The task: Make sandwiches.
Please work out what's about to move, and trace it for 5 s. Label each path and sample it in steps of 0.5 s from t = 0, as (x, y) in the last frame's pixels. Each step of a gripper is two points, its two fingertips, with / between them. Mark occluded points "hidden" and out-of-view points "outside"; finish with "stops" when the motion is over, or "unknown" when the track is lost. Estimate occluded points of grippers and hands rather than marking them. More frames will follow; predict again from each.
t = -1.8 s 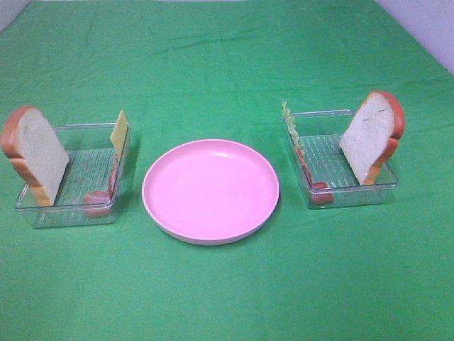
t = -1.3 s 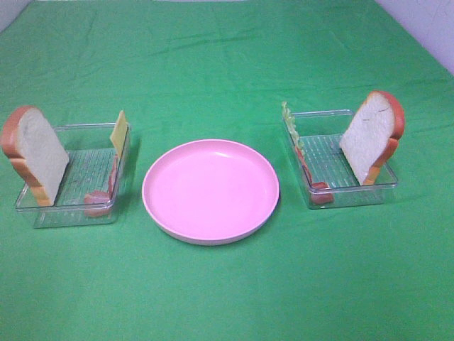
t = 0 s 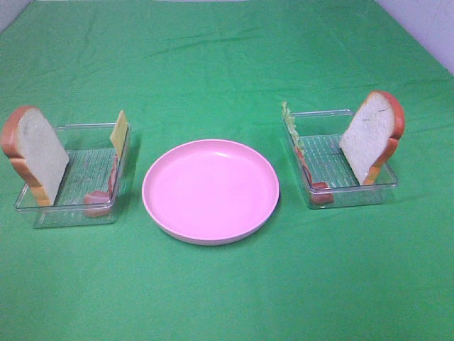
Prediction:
bread slice: (372, 137) (372, 137) (372, 137) (372, 137) (372, 137) (372, 137) (372, 137) (376, 131) (377, 101) (308, 55) (211, 104)
right gripper: outside outside outside outside outside (365, 106)/(418, 106) (364, 124)/(408, 122) (373, 121)/(402, 119) (381, 90)/(399, 88) (319, 34)/(335, 42) (223, 88)/(237, 97)

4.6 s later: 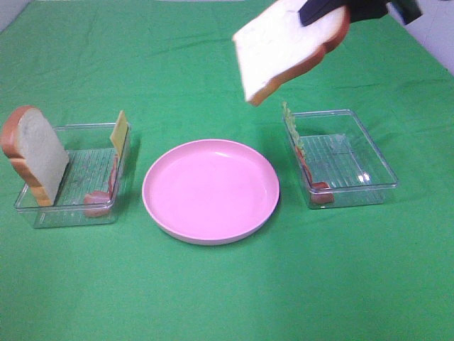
bread slice: (289, 47) (191, 119) (186, 175) (195, 183) (206, 190) (218, 196) stops
green lettuce leaf: (292, 130) (292, 130) (292, 130) (292, 130) (292, 130) (292, 130) (292, 130) (292, 130) (294, 130) (298, 129) (282, 102)
right gripper: (303, 23)/(317, 33) (202, 105)/(217, 113) (194, 163)/(209, 170) (190, 162)/(226, 178) (220, 138)/(261, 146) (253, 112)/(298, 111) (263, 114)/(307, 108) (272, 123)/(311, 113) (282, 133)/(307, 125) (292, 123)/(301, 119) (279, 88)/(284, 86)

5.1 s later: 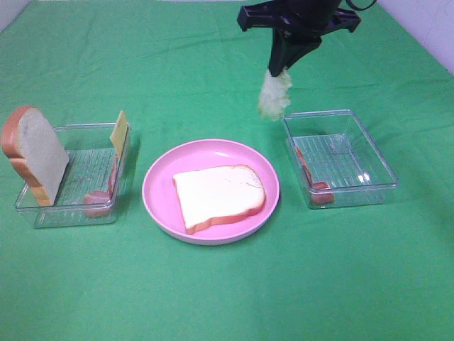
green lettuce leaf: (275, 92) (197, 121) (188, 171) (195, 178) (209, 187) stops
right gripper: (273, 75)/(278, 73) (202, 105)/(206, 104) (189, 157)/(194, 155) (202, 167)/(210, 164) (209, 168)/(247, 163) (231, 122)/(273, 113) (282, 152)/(329, 141) (284, 167)/(330, 157) (286, 166)/(326, 155) (293, 170)/(319, 163) (295, 170)/(318, 163)

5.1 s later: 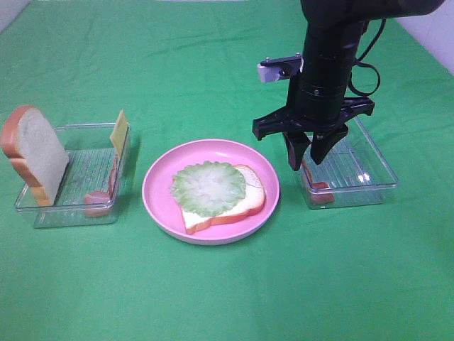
bacon strip: (312, 178) (314, 180) (307, 162) (221, 130) (209, 151) (202, 176) (196, 195) stops
right gripper: (296, 170)/(317, 163) (305, 174)/(310, 172) (306, 153)/(311, 152) (231, 121)/(236, 121) (222, 138)/(235, 139) (217, 159)/(238, 161) (218, 173)/(248, 174) (260, 139)/(301, 135) (345, 175)/(396, 163) outside outside

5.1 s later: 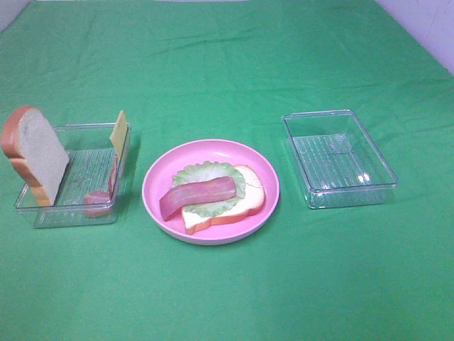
bacon strip: (104, 192) (104, 192) (104, 192) (104, 192) (104, 192) (104, 192) (104, 192) (104, 192) (104, 192) (104, 192) (123, 174)
left gripper: outside outside outside outside (33, 140)/(92, 131) (72, 150)/(131, 147) (85, 165)/(146, 169) (93, 173)/(140, 177) (104, 177)/(130, 180) (112, 179)/(123, 181) (127, 157)/(133, 158)

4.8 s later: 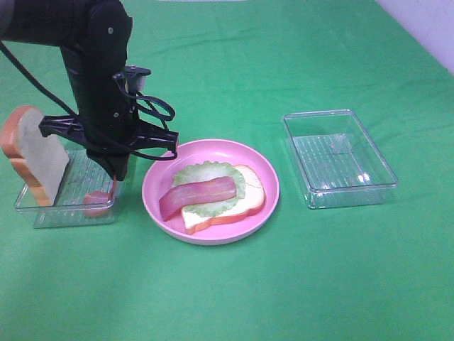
bacon strip: (104, 192) (153, 150) (245, 159) (229, 172) (213, 185) (206, 190) stops
left gripper: (115, 179)/(121, 180) (149, 128)/(155, 128) (240, 137)/(246, 136) (213, 138)/(238, 139) (185, 139)/(229, 142) (147, 130)/(200, 132) (103, 114)/(158, 115) (80, 120)/(134, 120) (92, 135)/(142, 135) (104, 139)/(139, 139) (121, 139)/(126, 139)

